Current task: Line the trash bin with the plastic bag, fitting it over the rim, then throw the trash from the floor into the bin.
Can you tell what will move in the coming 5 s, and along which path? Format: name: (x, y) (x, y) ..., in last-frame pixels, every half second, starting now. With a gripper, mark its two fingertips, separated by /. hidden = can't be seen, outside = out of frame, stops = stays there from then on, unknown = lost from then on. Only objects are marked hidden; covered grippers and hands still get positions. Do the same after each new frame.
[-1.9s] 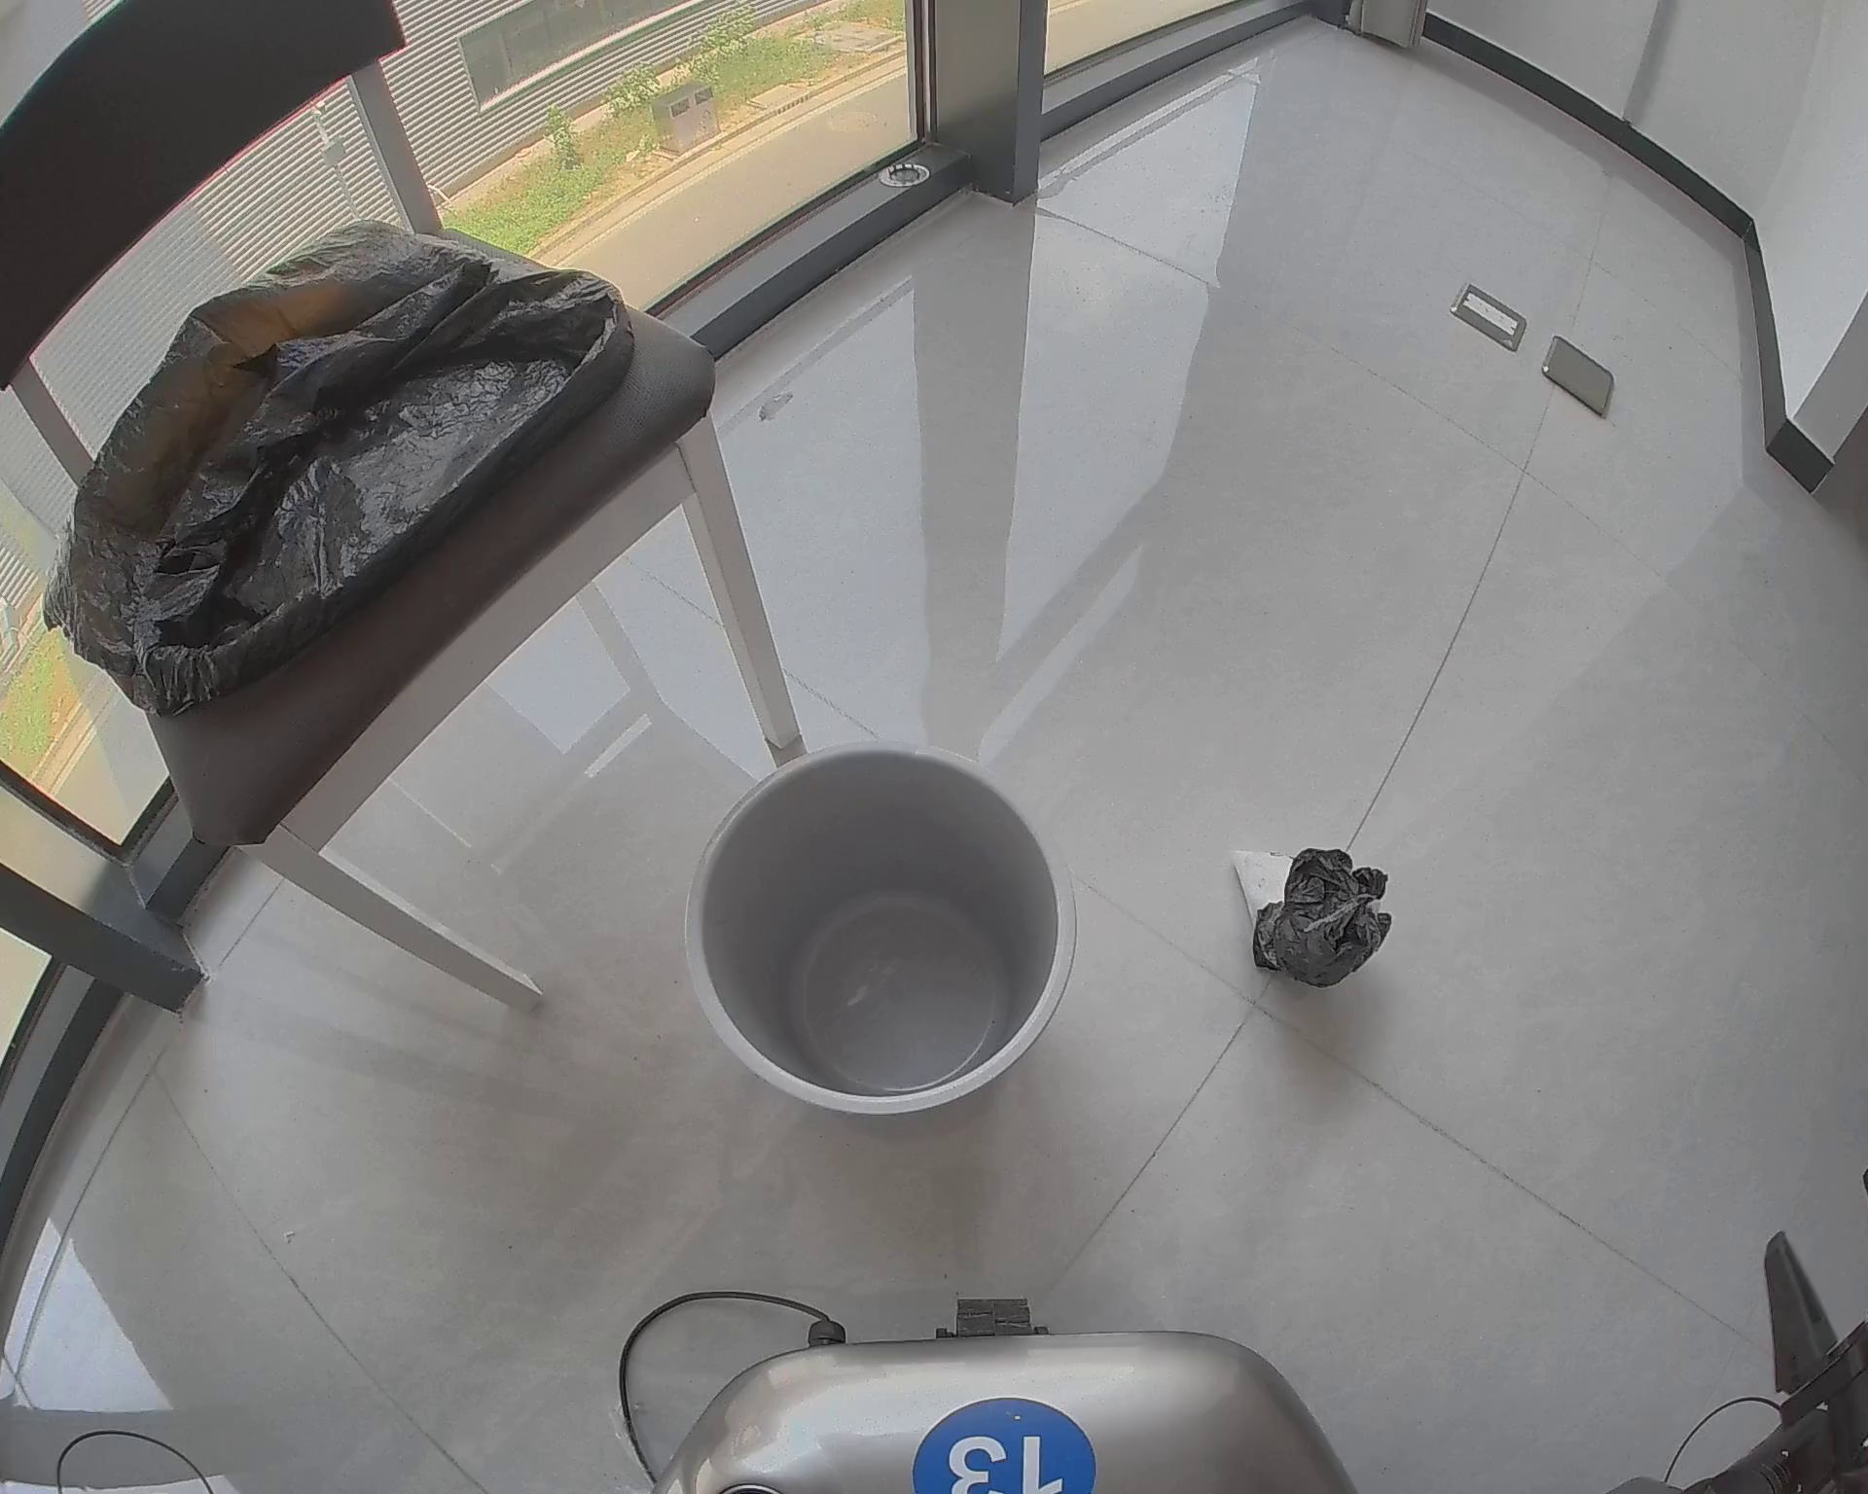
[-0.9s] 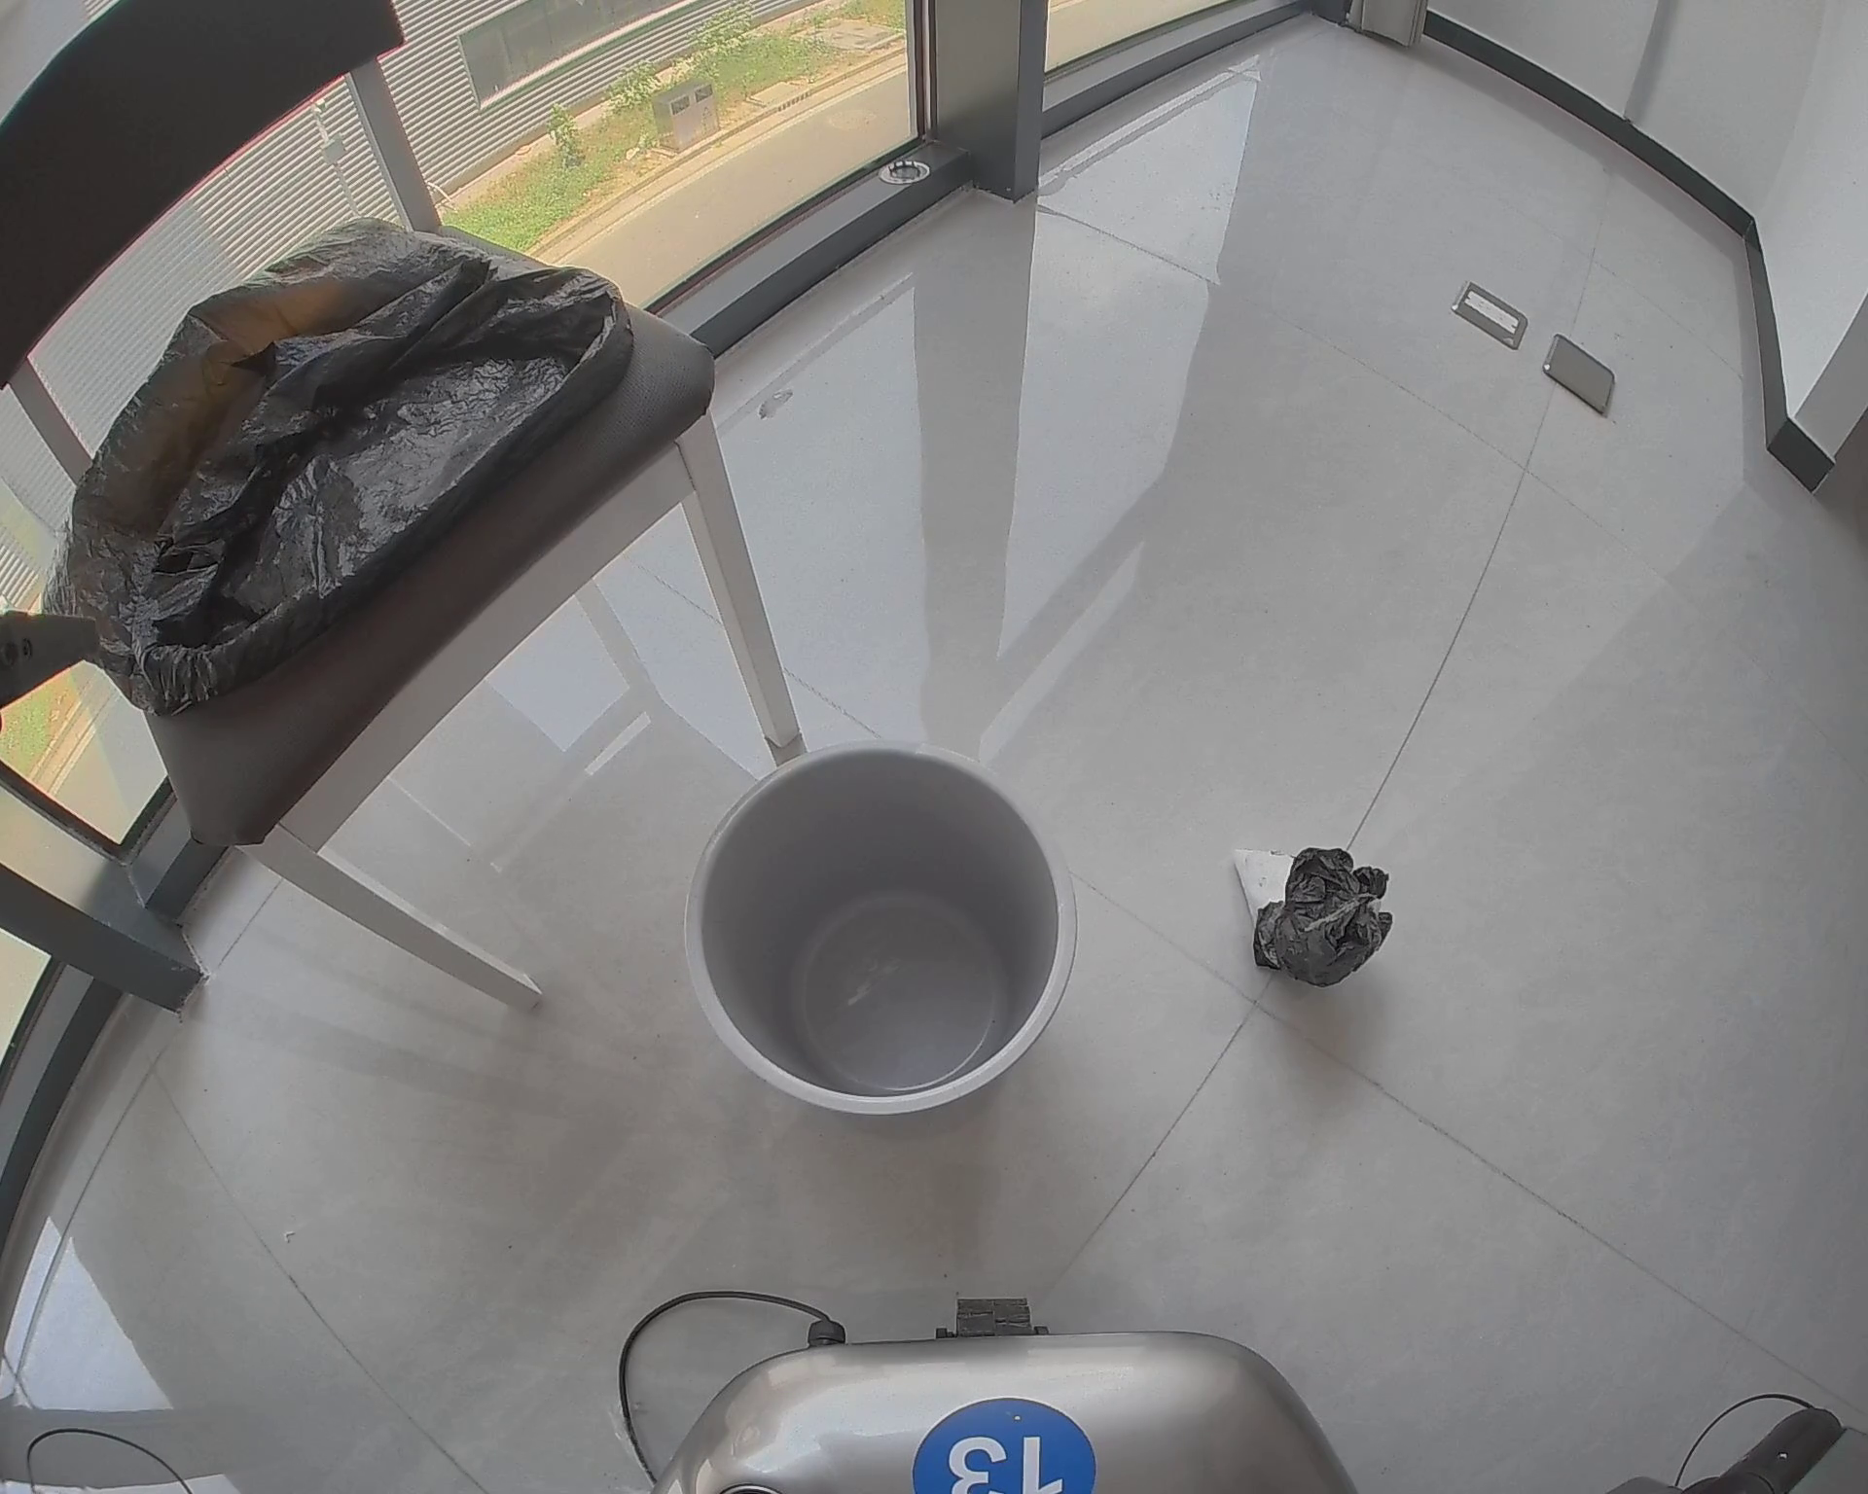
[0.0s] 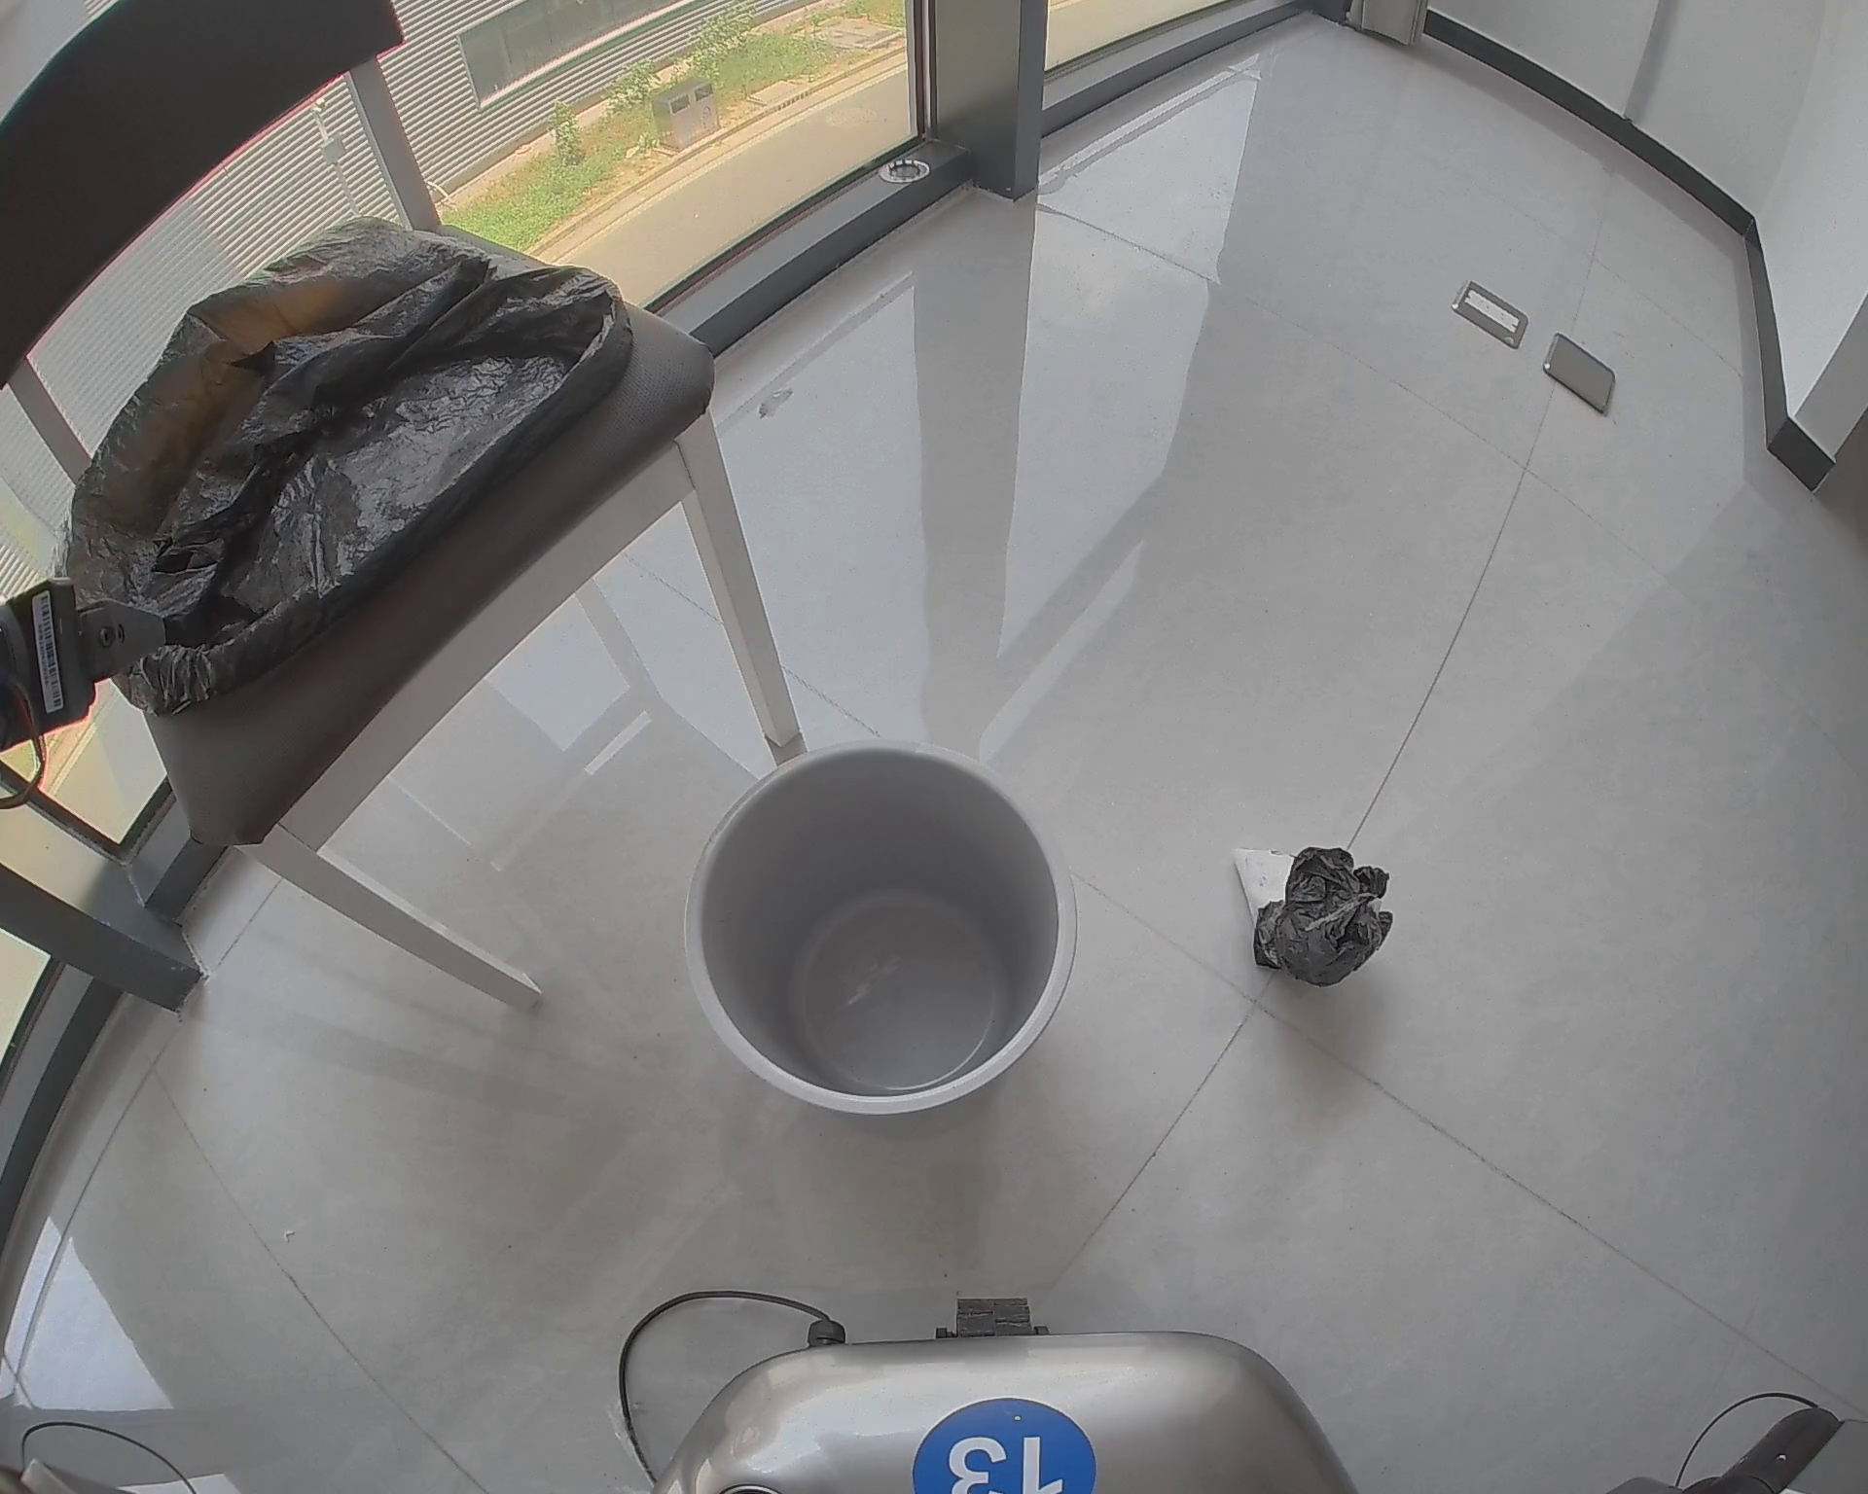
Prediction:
black plastic bin liner: (338, 452) (338, 452) (338, 452) (338, 452) (338, 452) (348, 441) (397, 391) (500, 367) (575, 425) (727, 482) (808, 549)
robot's left gripper: (28, 693)/(158, 645) (58, 648)/(193, 605) (63, 645)/(192, 601) (88, 652)/(216, 614) (114, 660)/(233, 628) (172, 650)/(178, 648) (208, 517)/(214, 515) (323, 306)/(332, 304) (366, 86)/(376, 81) (594, 144)/(606, 141) (682, 374)/(694, 375)
robot's right gripper: outside outside outside outside outside outside outside (1757, 674)/(1826, 659) (1539, 618)/(1637, 596) (1181, 599)/(1331, 564) (1006, 943)/(1175, 836)

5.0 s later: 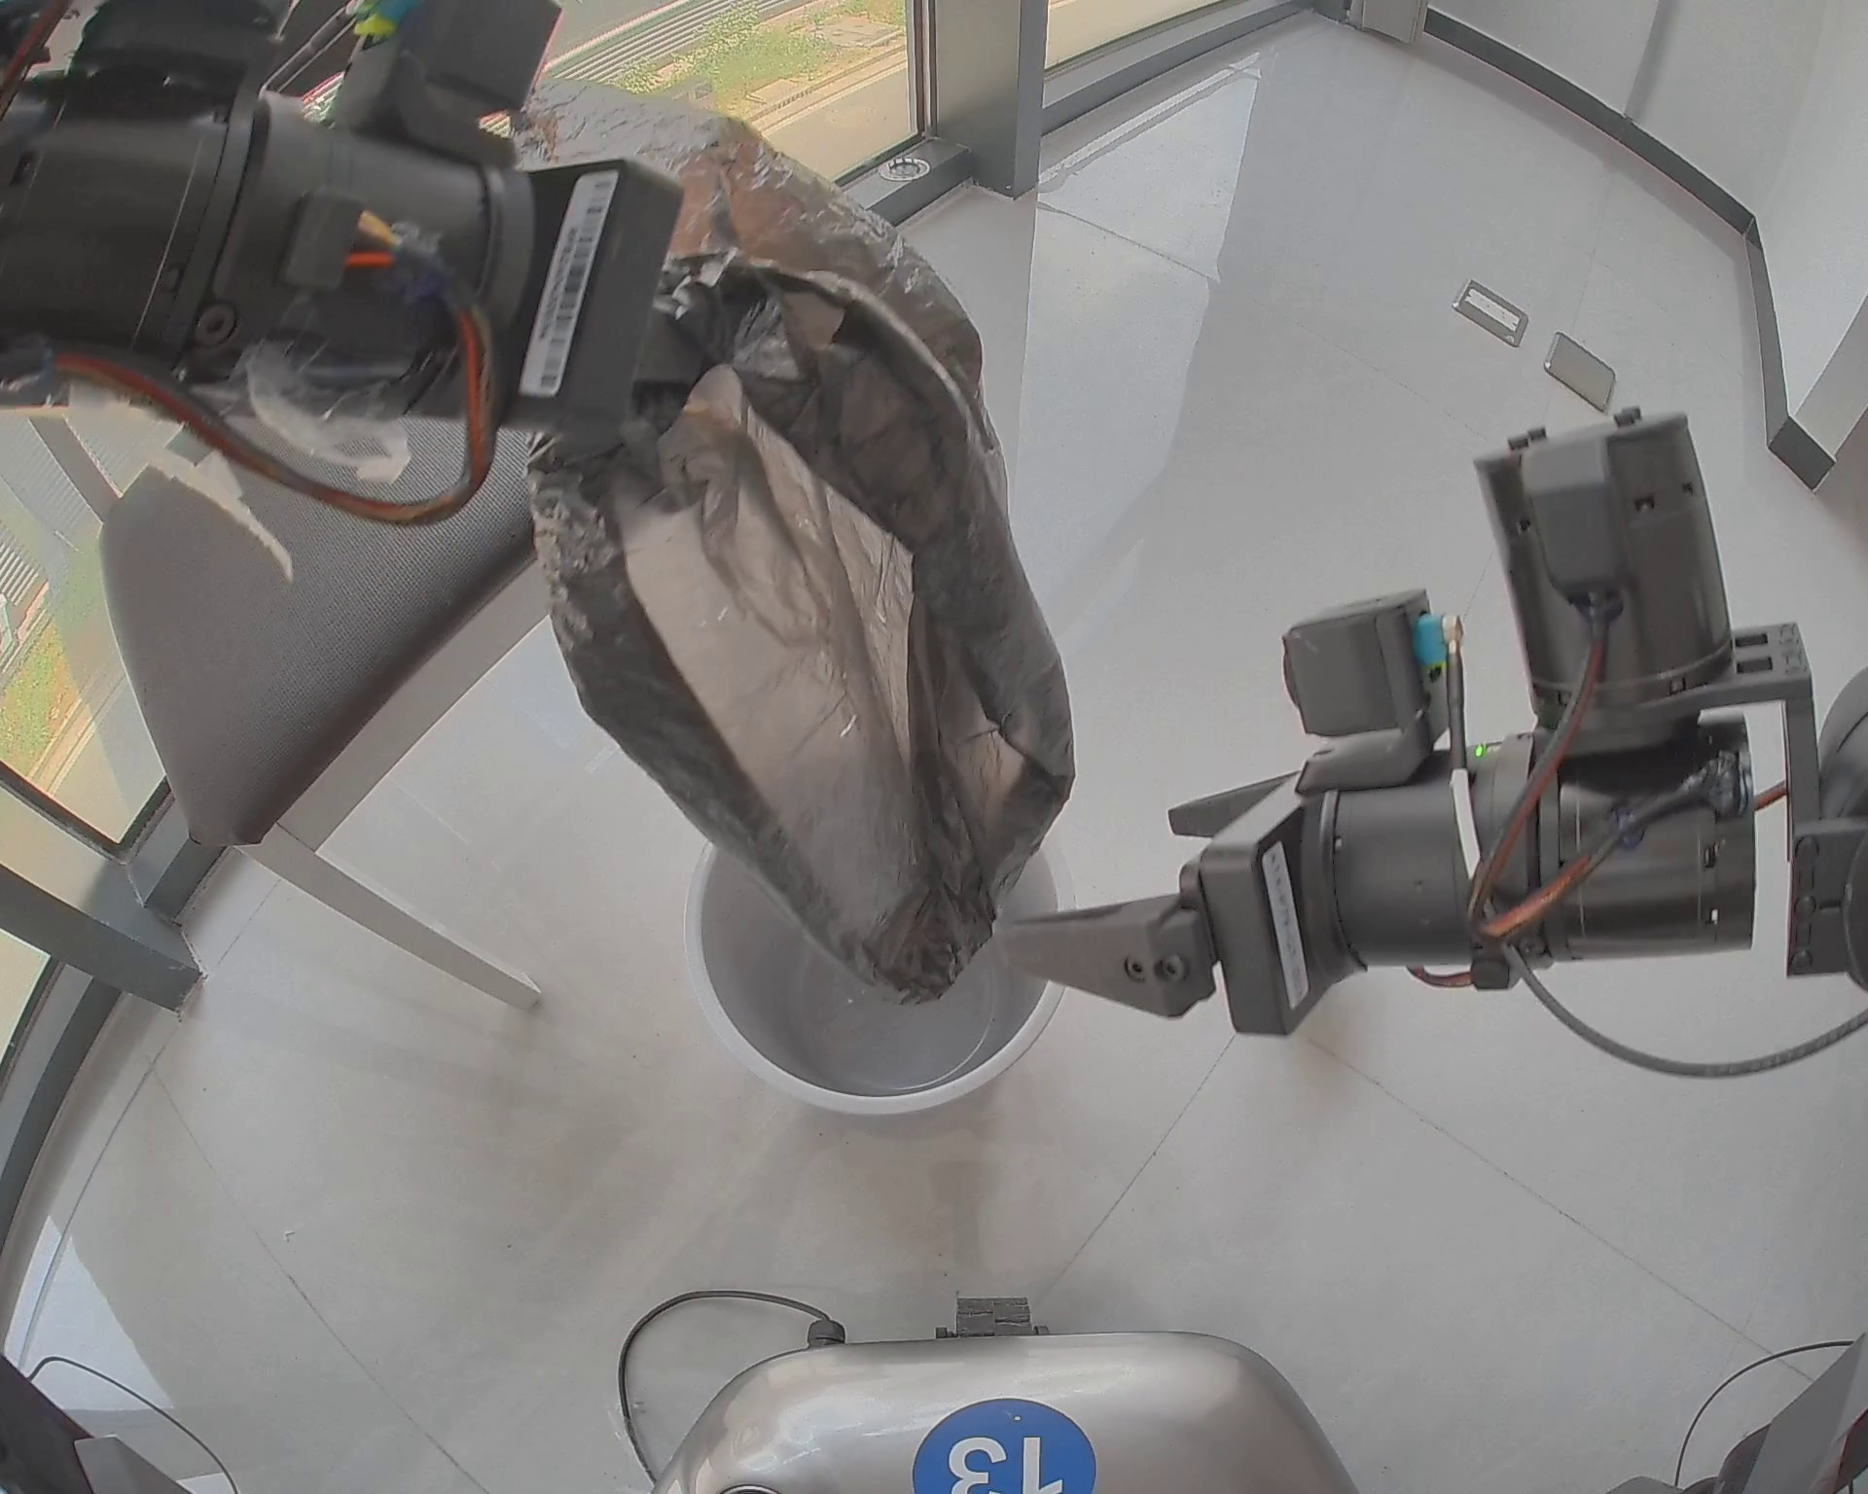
black plastic bin liner: (808, 549) (595, 496) (633, 429) (615, 389) (582, 404) (573, 420) (565, 415) (549, 421) (597, 535) (662, 675) (685, 807)
robot's left gripper: (682, 374)/(694, 375) (506, 51)/(517, 45) outside outside outside outside outside outside (478, 138)/(487, 130) (492, 487)/(501, 488) (463, 647)/(472, 652)
robot's right gripper: (1006, 943)/(1175, 836) (1056, 1078)/(1213, 946) (967, 1050)/(1139, 932) (818, 875)/(1010, 801) (680, 737)/(888, 698) (643, 771)/(852, 732) (618, 755)/(824, 726) (712, 751)/(726, 749) (797, 820)/(807, 818) (930, 1054)/(939, 1050) (914, 1077)/(923, 1073)

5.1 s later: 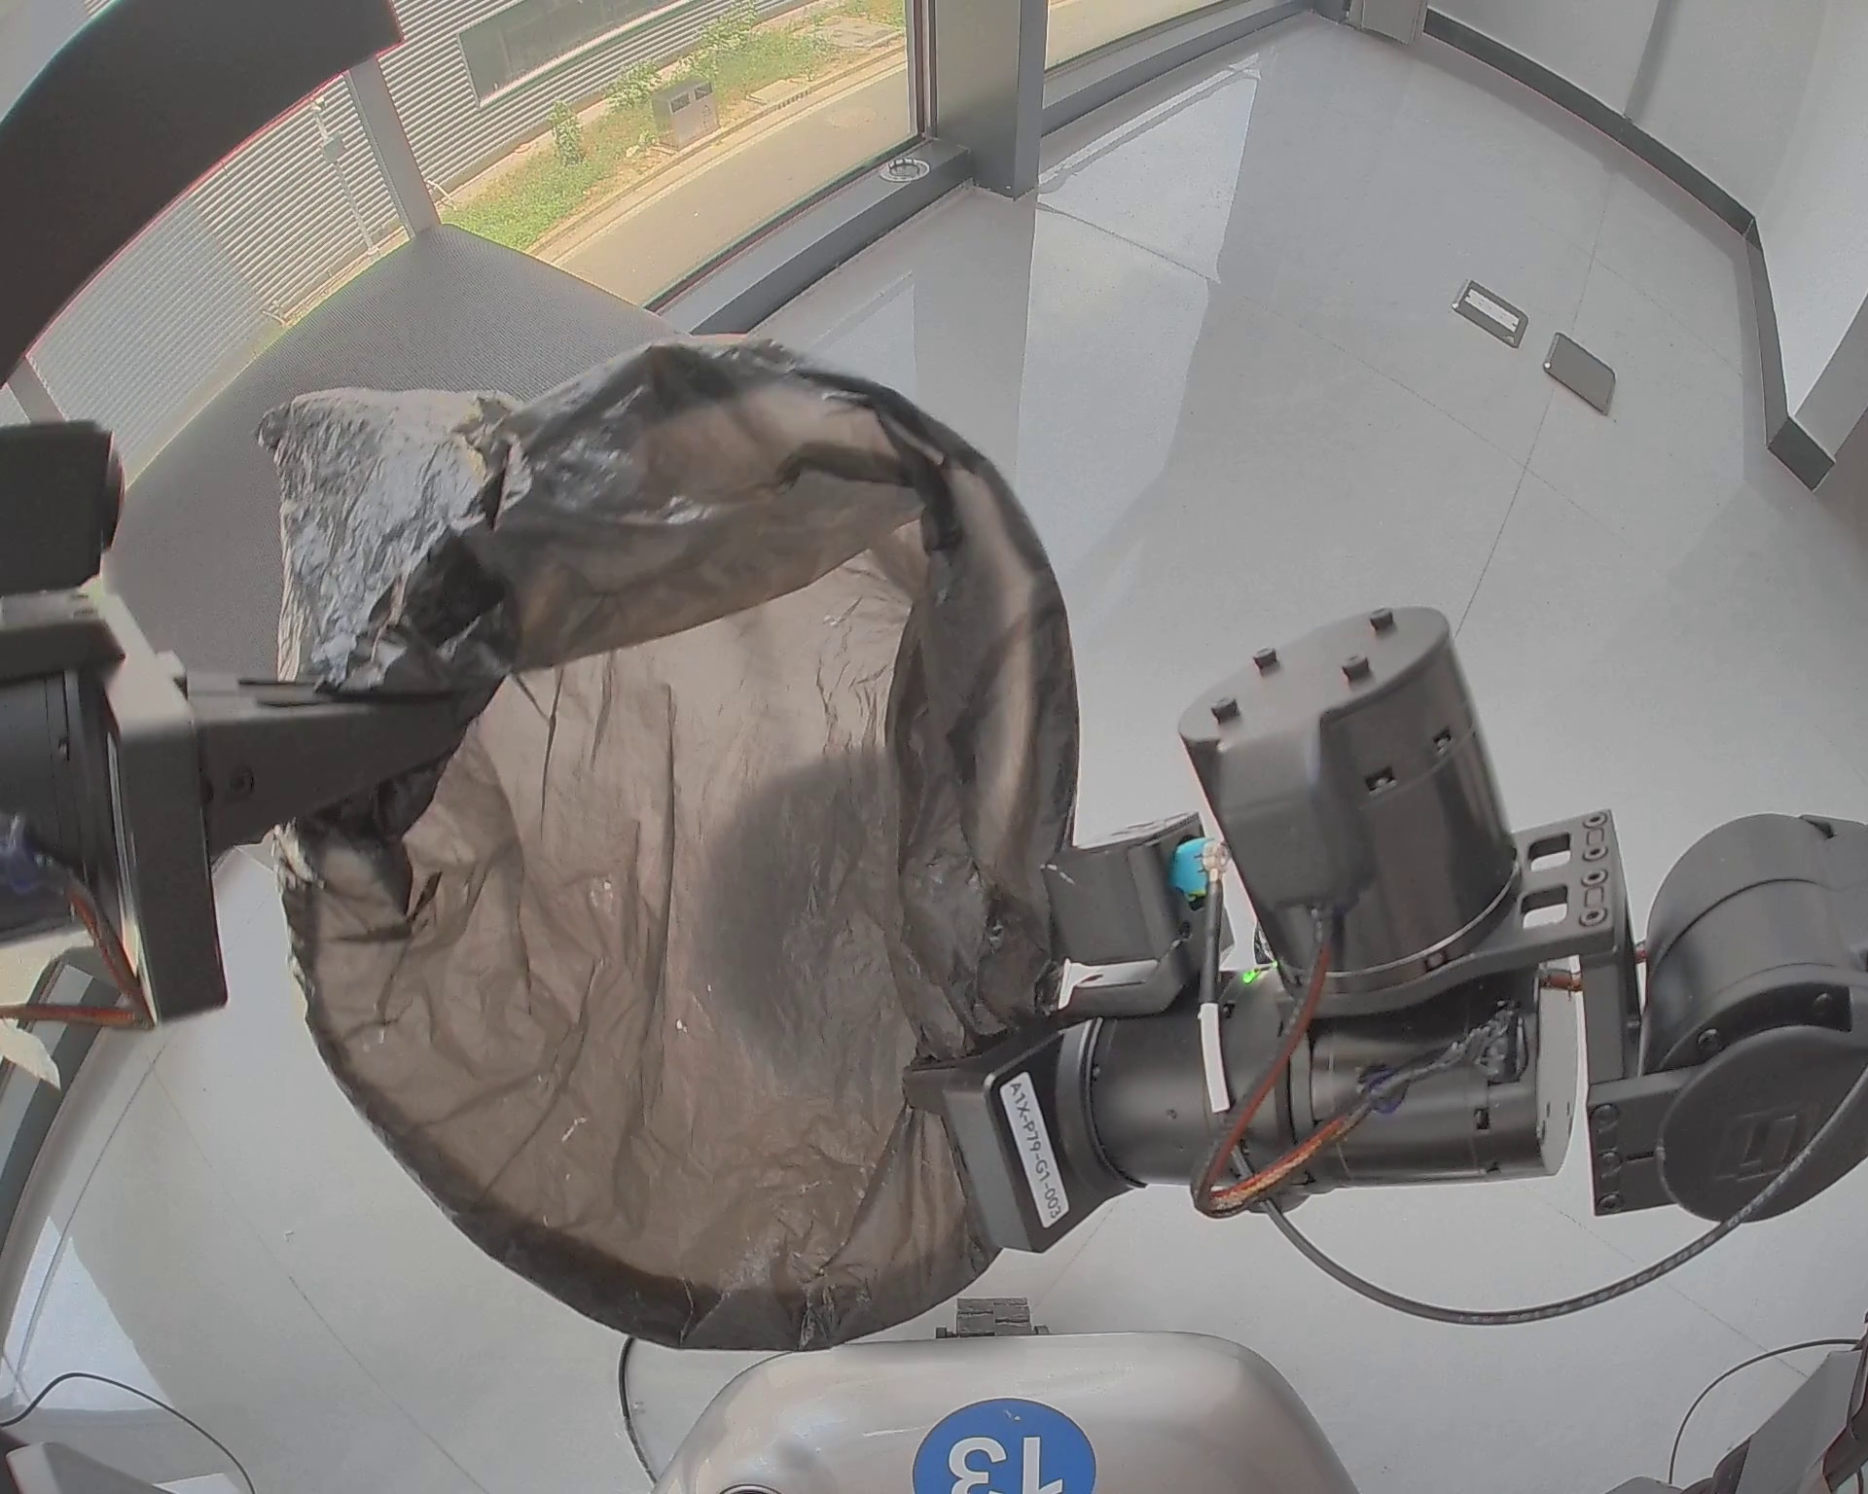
black plastic bin liner: (677, 832) (692, 940) (782, 1001) (913, 1046) (993, 1056) (1028, 1055) (1060, 1074) (1033, 1027) (986, 1010) (905, 975) (915, 952)
robot's left gripper: (440, 733)/(449, 739) (431, 736)/(440, 742) (582, 771)/(591, 776) (755, 843)/(765, 848) (792, 840)/(801, 842) (886, 812)/(896, 813) (971, 869)/(981, 870) (824, 812)/(832, 813) (713, 788)/(721, 788) (609, 757)/(616, 758) (675, 780)/(682, 781)
robot's right gripper: (911, 1089)/(921, 1083) (929, 1210)/(938, 1204) (969, 1308)/(976, 1302) (1123, 1333)/(1130, 1328) (1180, 1295)/(1186, 1290) (1195, 1263)/(1202, 1257) (1189, 1221)/(1196, 1216) (1185, 1188)/(1192, 1182) (1179, 1169)/(1186, 1163) (1115, 1132)/(1123, 1127) (1146, 1076)/(1153, 1072)

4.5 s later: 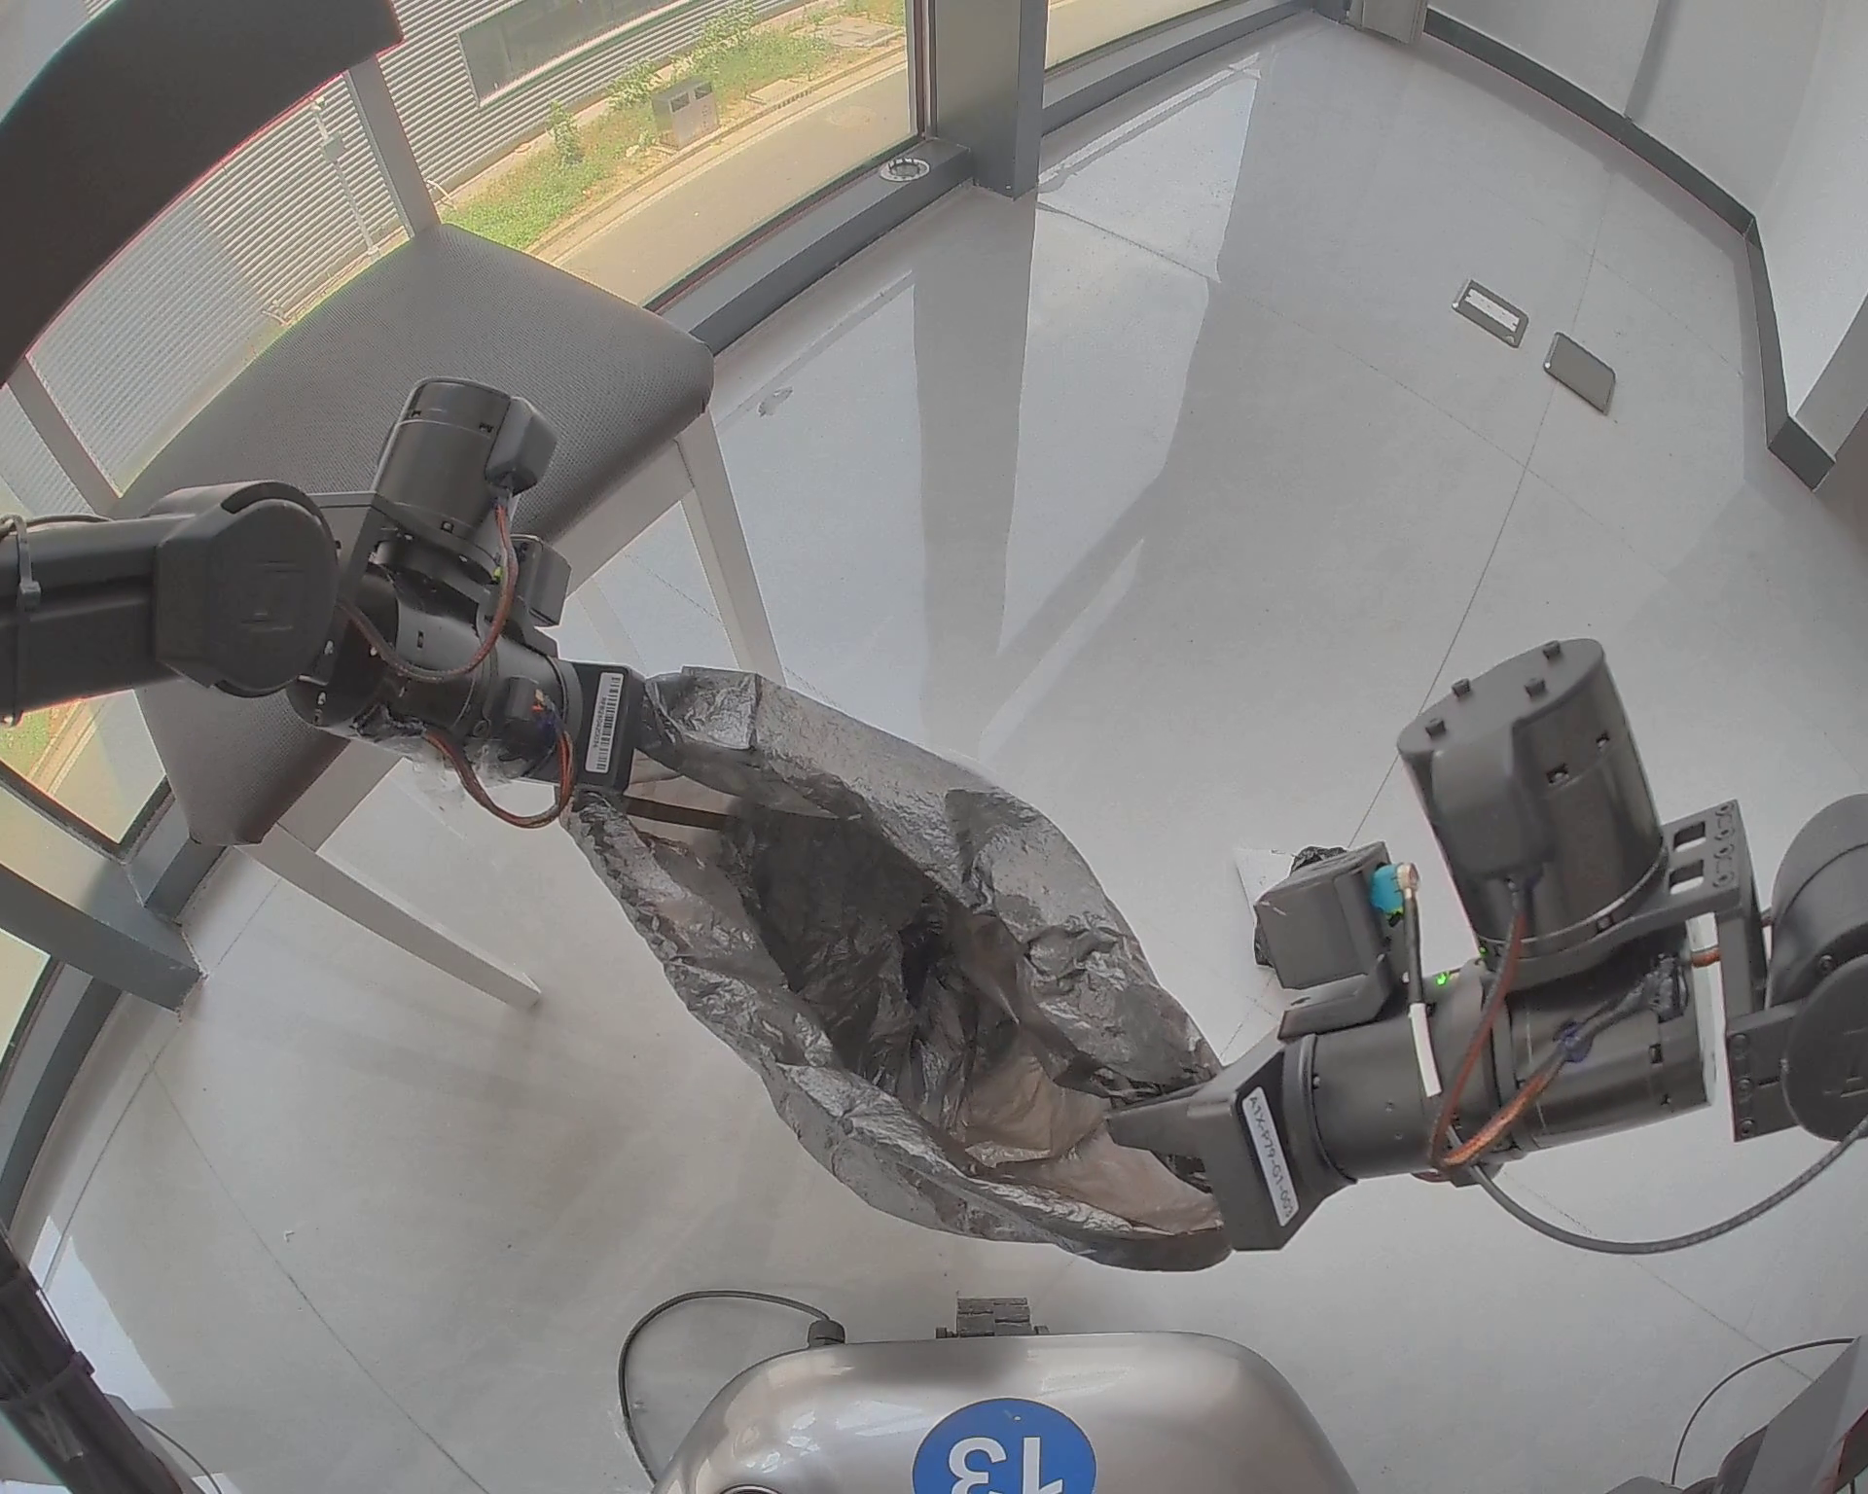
black plastic bin liner: (905, 975) (915, 952) (926, 929) (933, 904) (931, 872) (926, 855) (911, 885) (905, 903) (912, 923) stops
robot's left gripper: (609, 757)/(616, 758) (675, 780)/(682, 781) (742, 782)/(748, 783) (657, 765)/(663, 765) (649, 742)/(656, 742) (693, 756)/(700, 756) (646, 782)/(653, 782) (672, 838)/(679, 838) (680, 882)/(687, 882) (700, 862)/(707, 861) (699, 856)/(706, 855)
robot's right gripper: (1115, 1132)/(1123, 1127) (1146, 1076)/(1153, 1072) (1131, 999)/(1138, 995) (1105, 980)/(1112, 977) (1136, 896)/(1142, 894) (1109, 892)/(1115, 891) (1103, 953)/(1108, 951) (1098, 949)/(1104, 947) (1056, 919)/(1175, 892) (1059, 880)/(1187, 853) (969, 903)/(1106, 856)

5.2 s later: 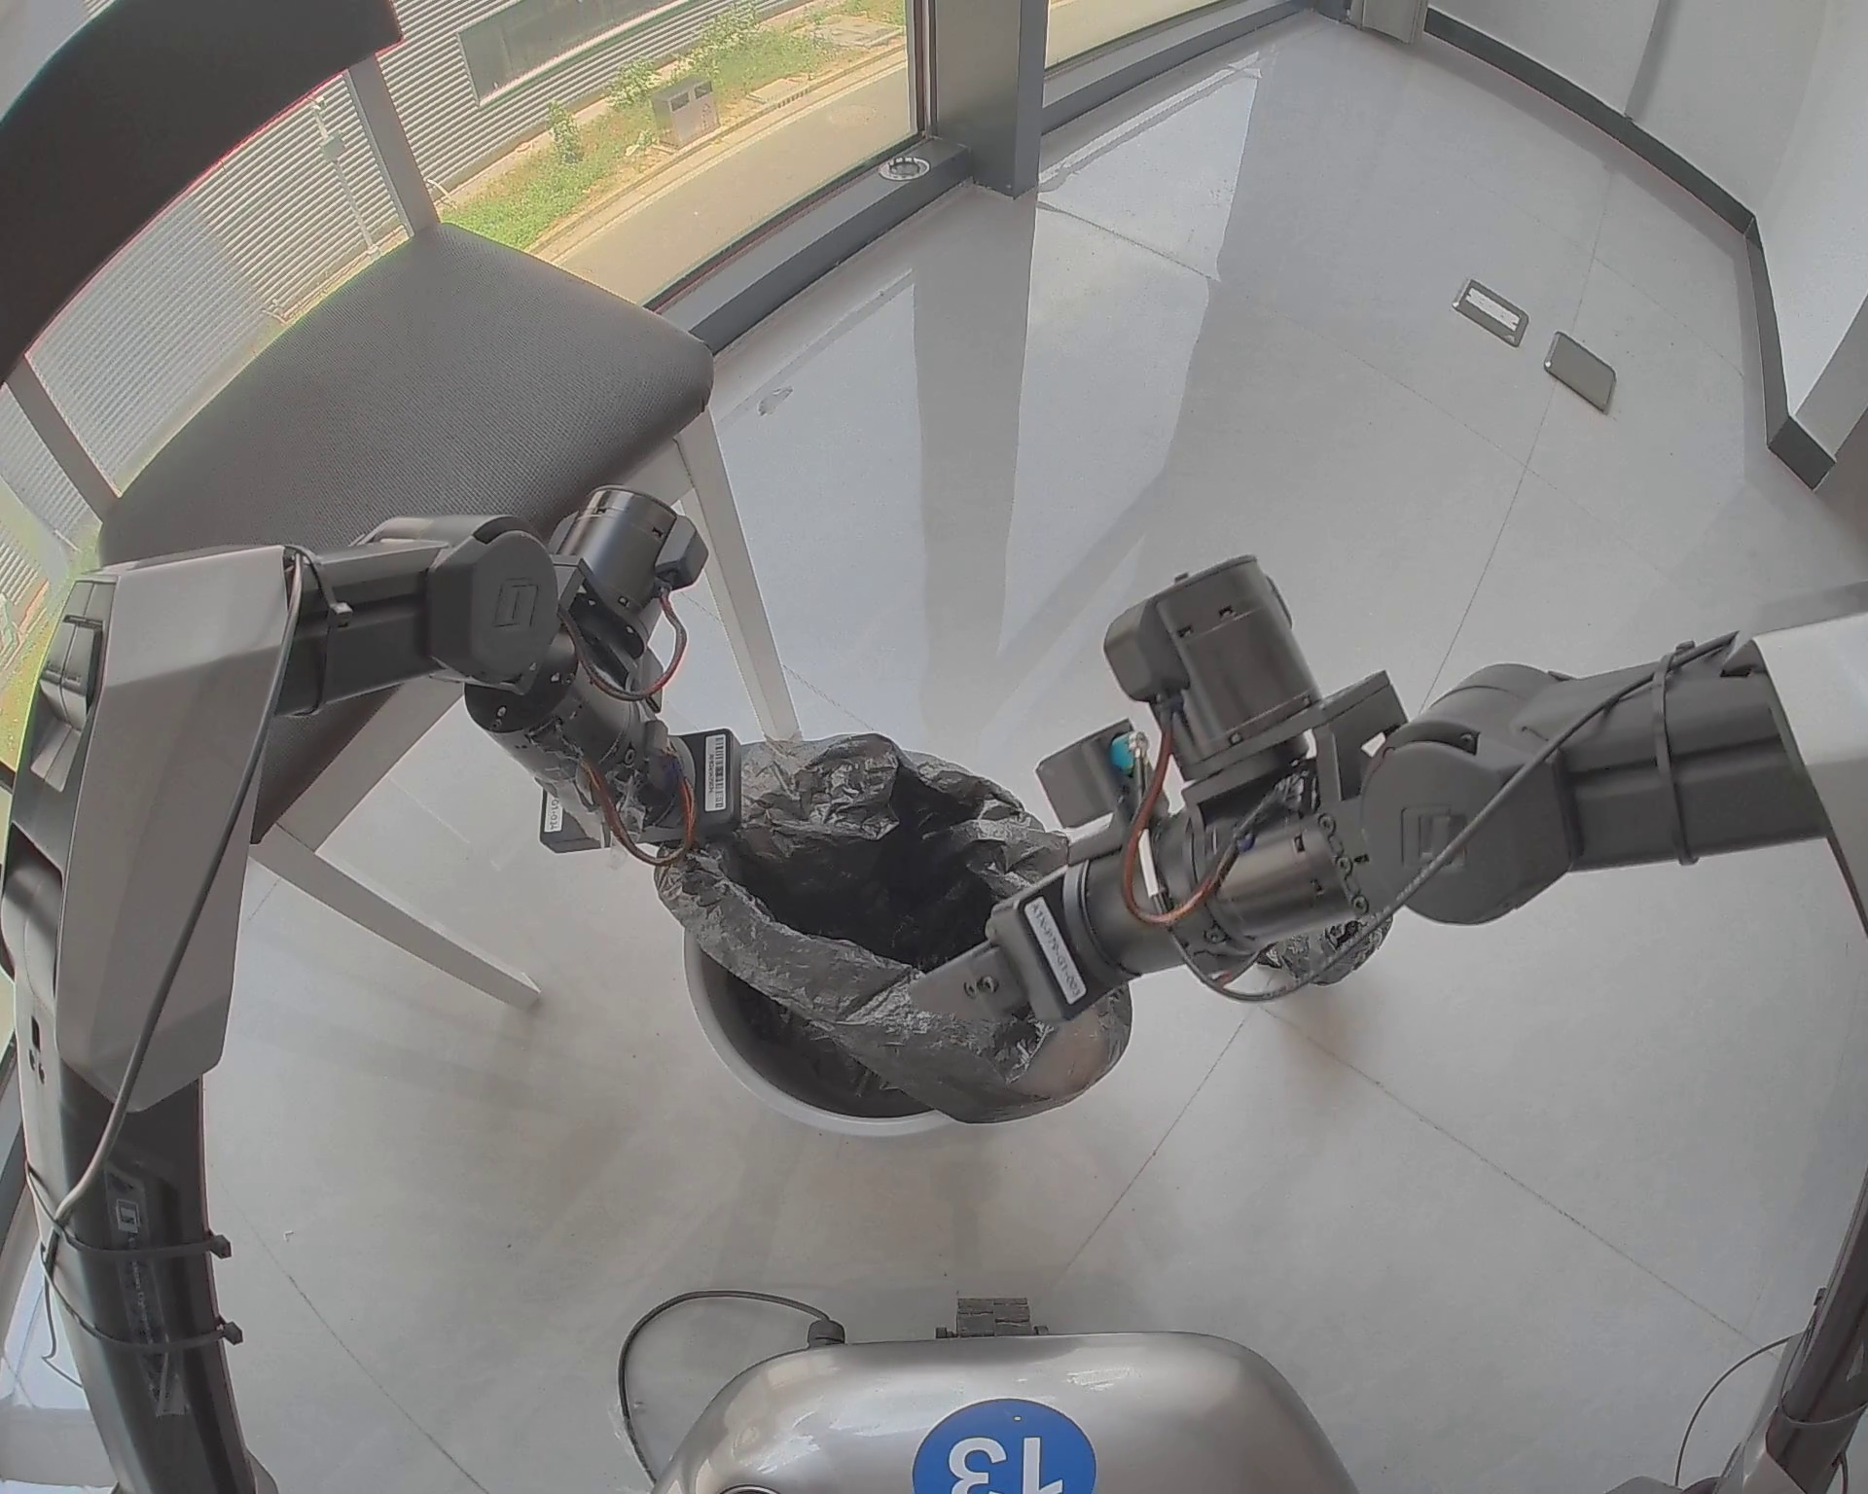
black plastic bin liner: (902, 925) (897, 920) (892, 915) (890, 919) (890, 927) (890, 936) (884, 944) (874, 951) (865, 962) (861, 970) (873, 959)
robot's left gripper: (697, 852)/(704, 851) (703, 835)/(710, 834) (708, 813)/(715, 812) (717, 804)/(725, 803) (708, 806)/(761, 799) (651, 806)/(808, 786) (635, 775)/(796, 751) (613, 687)/(780, 651) (634, 670)/(806, 635) stops
robot's right gripper: (920, 995)/(1056, 918) (860, 1095)/(992, 999) (857, 1099)/(973, 996) (849, 1029)/(966, 932) (839, 1064)/(953, 967) (824, 1091)/(936, 994) (831, 1079)/(890, 1027) (808, 1080)/(813, 1076) (740, 1116)/(745, 1112) (714, 1154)/(719, 1149) (657, 1205)/(768, 1086)

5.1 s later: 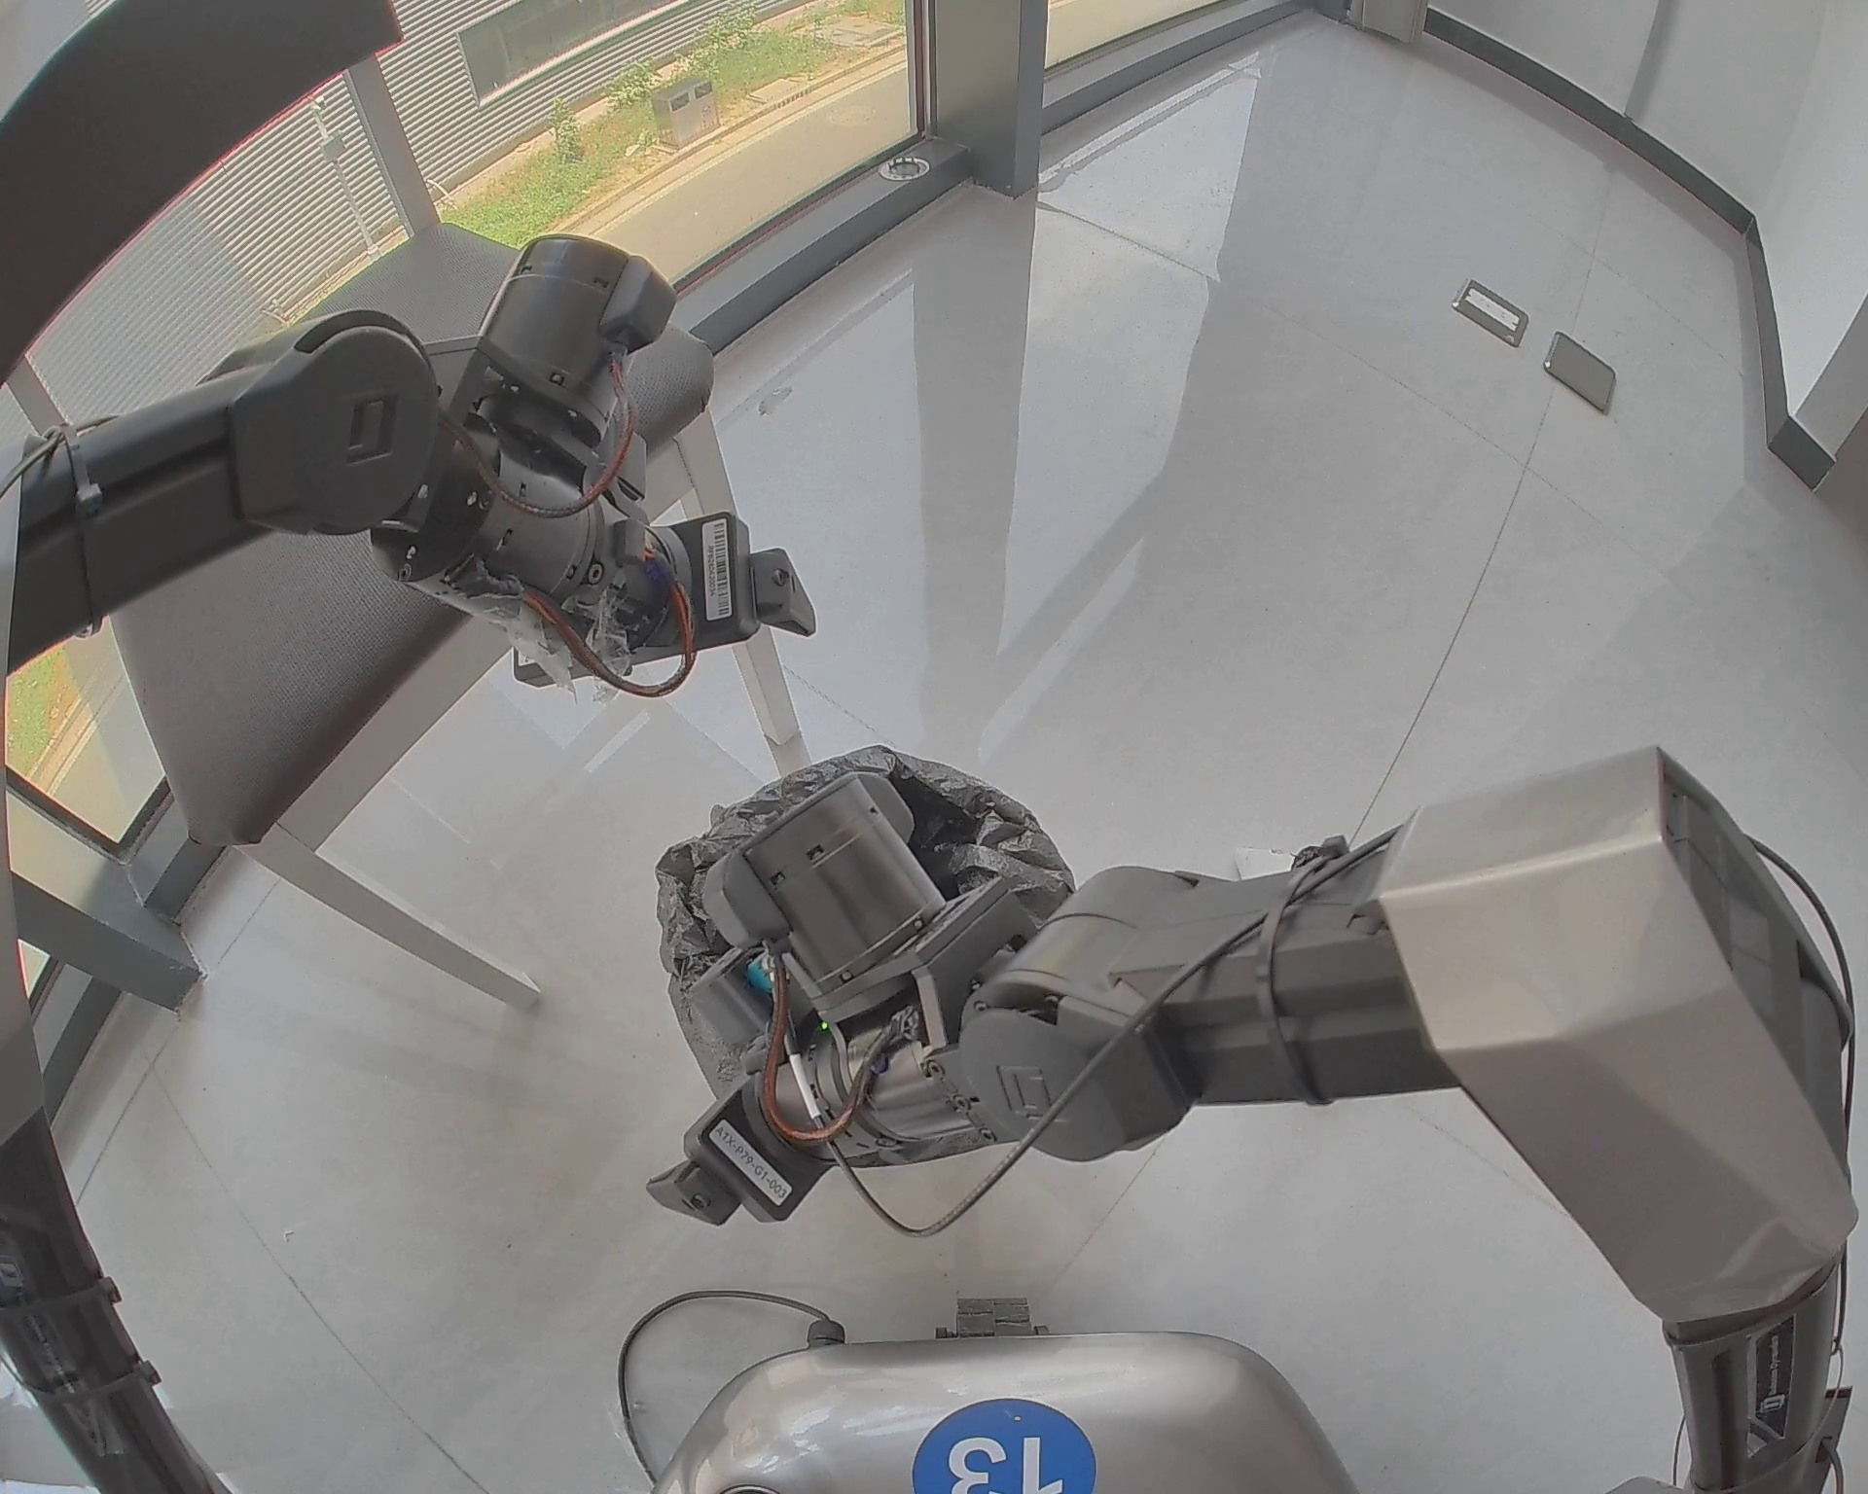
crumpled black and white trash: (1316, 913) hidden hidden hidden (1308, 927) (1308, 931) (1306, 931) (1295, 947) (1300, 949) (1338, 865) (1287, 798)
robot's left gripper: (636, 670)/(809, 635) (637, 551)/(810, 521) (644, 548)/(815, 548) (633, 554)/(805, 559) (652, 551)/(828, 542) (680, 507)/(860, 491) (700, 428)/(884, 401) (727, 443)/(908, 419) (724, 484)/(902, 463) (705, 572)/(882, 582) (657, 736)/(823, 777)
robot's right gripper: (659, 1189)/(775, 1070) (827, 1084)/(958, 975) (1093, 1056)/(1218, 945) (1417, 969)/(1524, 870) (1387, 921)/(1491, 848) (1327, 951)/(1423, 885) (1313, 913)/(1404, 858) (1284, 940)/(1372, 892) (1300, 932)/(1305, 929) (1346, 836)/(1352, 833) (1261, 732)/(1267, 728)

